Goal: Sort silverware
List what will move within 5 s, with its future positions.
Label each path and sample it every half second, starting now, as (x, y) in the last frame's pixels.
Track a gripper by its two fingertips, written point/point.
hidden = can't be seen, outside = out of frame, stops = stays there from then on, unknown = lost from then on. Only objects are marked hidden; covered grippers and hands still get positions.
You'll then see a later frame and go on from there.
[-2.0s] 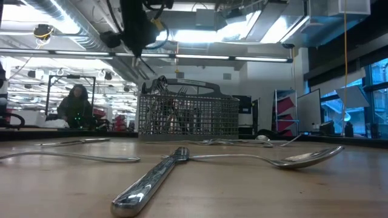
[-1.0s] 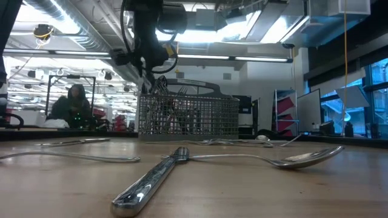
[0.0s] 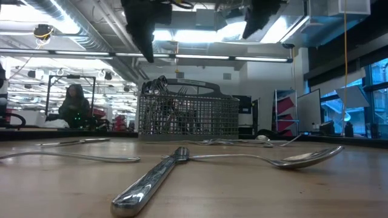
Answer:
silver fork: (181, 142) (181, 142) (181, 142) (181, 142) (182, 142) (182, 125) (180, 96) (179, 67) (185, 64) (187, 85) (190, 80)
robot's left gripper: (152, 62)/(152, 60) (193, 83)/(193, 82) (192, 130)/(192, 130) (189, 144)/(189, 145) (189, 145)/(189, 145) (189, 141)/(189, 140) (200, 87)/(200, 87) (183, 53)/(184, 53) (192, 61)/(192, 61) (192, 80)/(192, 80) (198, 65)/(199, 65)
robot's right gripper: (245, 37)/(245, 39) (265, 34)/(264, 35) (272, 26)/(271, 27) (273, 26)/(272, 27) (275, 27)/(274, 28) (275, 27)/(274, 28) (281, 29)/(279, 30) (287, 29)/(285, 30) (289, 26)/(287, 27) stops

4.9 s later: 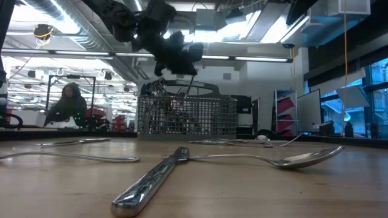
silver fork: (192, 81) (184, 80) (176, 100) (177, 111) (179, 119) stops
robot's left gripper: (196, 72)/(196, 72) (188, 74)/(189, 74) (184, 90)/(188, 90) (189, 80)/(195, 79) (200, 38)/(204, 31) (175, 34)/(178, 18) (136, 47)/(151, 24) (148, 119)/(173, 94) (144, 143)/(166, 126) (156, 139)/(175, 123) (163, 133)/(183, 115)
robot's right gripper: (289, 24)/(288, 25) (289, 24)/(288, 25) (289, 24)/(288, 25) (285, 13)/(284, 15) (277, 1)/(276, 5) outside/(287, 1) outside (278, 5)/(268, 11) (248, 76)/(238, 76) outside outside

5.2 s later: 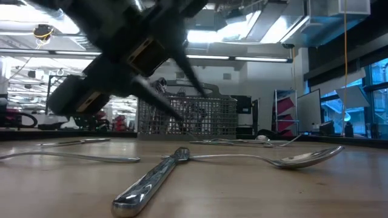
silver table knife: (152, 181) (152, 181) (151, 181) (121, 177) (84, 171) (80, 172) (84, 172) (88, 172) (89, 169) (84, 161) (80, 153)
silver utensil with curved handle: (68, 156) (68, 156) (68, 156) (65, 156) (61, 155) (61, 155) (62, 155) (63, 155) (60, 155) (52, 154) (43, 154)
robot's left gripper: (183, 114)/(203, 95) (158, 141)/(180, 126) (160, 162)/(185, 147) (142, 155)/(153, 152) (109, 156)/(114, 156) (116, 157)/(127, 156) (116, 164)/(137, 160) (122, 159)/(142, 155) (66, 161)/(72, 162) (75, 162)/(80, 163) (93, 153)/(95, 153)

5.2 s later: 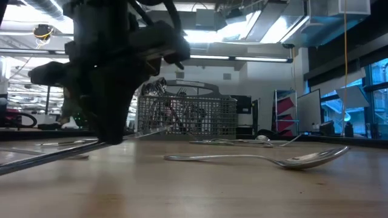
silver table knife: (78, 150) (158, 107) (187, 65) (197, 59) (194, 78) (190, 96) (190, 105) stops
robot's left gripper: (112, 138)/(115, 138) (168, 95)/(171, 94) (184, 52)/(186, 51) (193, 45)/(195, 44) (201, 73)/(202, 73) (199, 81)/(205, 80) (194, 56)/(200, 53) (104, 72)/(114, 72) (84, 116)/(95, 117) (82, 134)/(94, 134) (88, 137)/(99, 137)
robot's right gripper: outside outside outside outside (271, 7)/(269, 8) (270, 10)/(269, 11) (265, 19)/(263, 21) (255, 49)/(253, 50) (255, 52)/(254, 54) (253, 51)/(252, 52) (251, 50)/(250, 51)

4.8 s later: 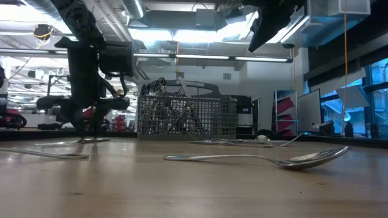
silver table knife: (75, 142) (78, 142) (76, 144) (75, 145) (75, 145) (75, 145) (75, 145) (75, 145) (79, 144) (89, 141) (99, 139)
robot's left gripper: (86, 137)/(97, 137) (101, 137)/(112, 136) (104, 141)/(114, 139) (109, 139)/(119, 134) (145, 108)/(153, 99) (89, 100)/(96, 93) (81, 132)/(82, 130) (84, 145)/(83, 146) (82, 151)/(81, 152) (86, 150)/(86, 150) (112, 138)/(112, 137)
robot's right gripper: (251, 50)/(250, 51) (251, 50)/(250, 51) (251, 50)/(250, 51) (250, 49)/(249, 51) (205, 41)/(204, 43) (179, 74)/(179, 75) (174, 92)/(174, 93) (174, 92)/(175, 93) (174, 92)/(175, 93) (177, 104)/(177, 105) (176, 102)/(176, 104)

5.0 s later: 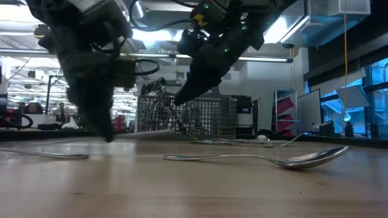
silver table knife: (99, 139) (119, 122) (125, 116) (127, 111) (133, 100) (137, 98) (157, 107) (180, 102) (205, 57) (219, 20) (209, 29)
robot's left gripper: (112, 138)/(112, 137) (133, 123)/(133, 121) (141, 115)/(141, 113) (142, 114)/(143, 111) (157, 98)/(157, 95) (158, 98)/(159, 93) (173, 86)/(176, 74) (180, 68)/(182, 56) (163, 53)/(165, 44) (174, 52)/(177, 44) (183, 38)/(185, 31)
robot's right gripper: (176, 102)/(176, 104) (179, 105)/(174, 101) (180, 103)/(172, 100) (179, 104)/(172, 100) (180, 105)/(174, 101) (180, 106)/(180, 106) (199, 118)/(198, 118) (216, 102)/(215, 101) (228, 56)/(228, 56) (218, 42)/(218, 43) (215, 41)/(215, 42)

